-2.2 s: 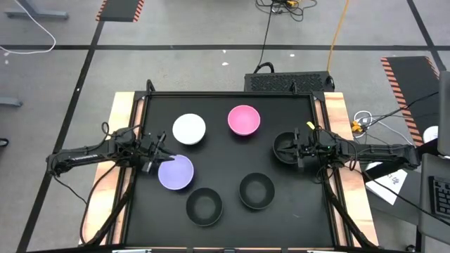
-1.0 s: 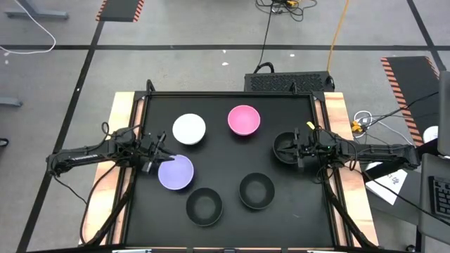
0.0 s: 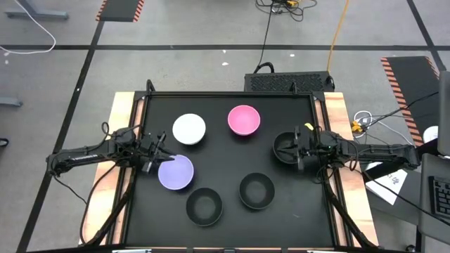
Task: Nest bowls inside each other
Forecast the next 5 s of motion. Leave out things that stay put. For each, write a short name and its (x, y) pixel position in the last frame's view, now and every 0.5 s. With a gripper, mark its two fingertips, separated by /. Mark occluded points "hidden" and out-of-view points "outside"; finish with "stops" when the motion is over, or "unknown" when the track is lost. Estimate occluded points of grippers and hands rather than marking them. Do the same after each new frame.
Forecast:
right gripper: (277, 151)/(278, 148) (276, 151)/(277, 148) (277, 150)/(278, 147) (278, 147)/(279, 145) (282, 139)/(283, 136) (290, 127)/(291, 124) (291, 127)/(293, 124) (290, 134)/(290, 131) (293, 140)/(290, 137) stops

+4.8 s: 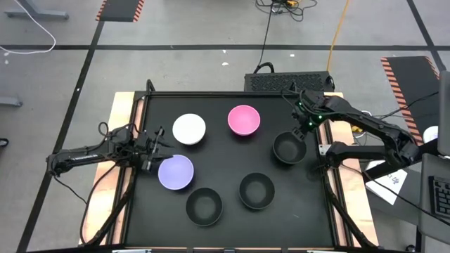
black bowl: (289, 148) (289, 148) (289, 148) (284, 145) (281, 144) (277, 142) (271, 139) (268, 139) (267, 155) (263, 174) (260, 186)
right gripper: (296, 140)/(292, 135) (292, 141)/(292, 134) (289, 141)/(292, 135) (287, 141)/(290, 136) (285, 140)/(288, 137) (283, 138)/(285, 134) (279, 134)/(282, 131) (277, 134)/(279, 131) (276, 151)/(279, 147) (272, 170)/(275, 167) (269, 182)/(272, 179)

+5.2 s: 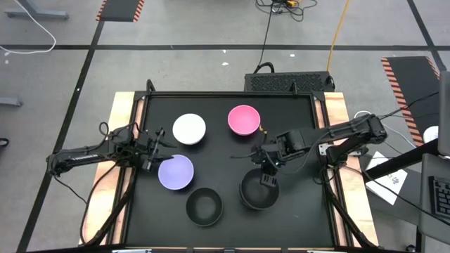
right gripper: (268, 185)/(271, 181) (266, 185)/(269, 181) (264, 185)/(268, 180) (262, 186)/(266, 180) (261, 186)/(264, 180) (258, 187)/(262, 181) (257, 186)/(262, 180) (257, 187)/(262, 180) (254, 184)/(259, 179) stops

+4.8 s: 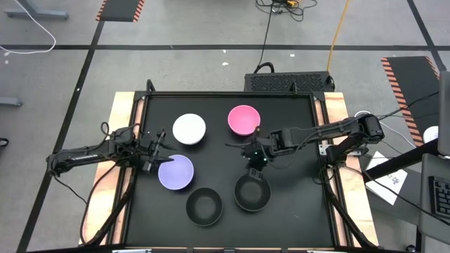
right gripper: (252, 182)/(259, 178) (250, 183)/(256, 179) (246, 179)/(252, 176) (248, 180)/(254, 176) (254, 183)/(261, 179) (258, 187)/(264, 182) (261, 190)/(266, 185) (260, 188)/(266, 183) (260, 187)/(265, 182) (259, 186)/(264, 181) (255, 182)/(261, 177)

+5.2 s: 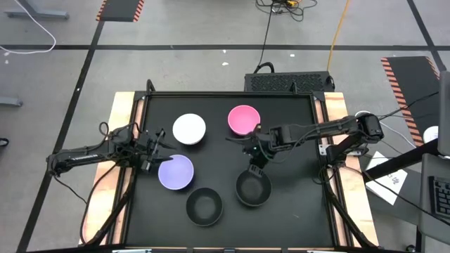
left gripper: (173, 158)/(177, 149) (174, 159)/(177, 149) (174, 160)/(177, 149) (174, 160)/(177, 149) (174, 160)/(177, 149) (174, 160)/(177, 149) (174, 160)/(177, 149) (174, 160)/(177, 149) (174, 159)/(177, 148) (172, 154)/(175, 143) (171, 147)/(171, 136)
right gripper: (252, 179)/(259, 175) (256, 178)/(262, 174) (257, 179)/(263, 175) (258, 181)/(264, 177) (258, 184)/(264, 179) (259, 185)/(265, 178) (260, 184)/(265, 178) (258, 185)/(264, 179) (257, 182)/(262, 176) (258, 159)/(259, 152) (263, 157)/(264, 153)

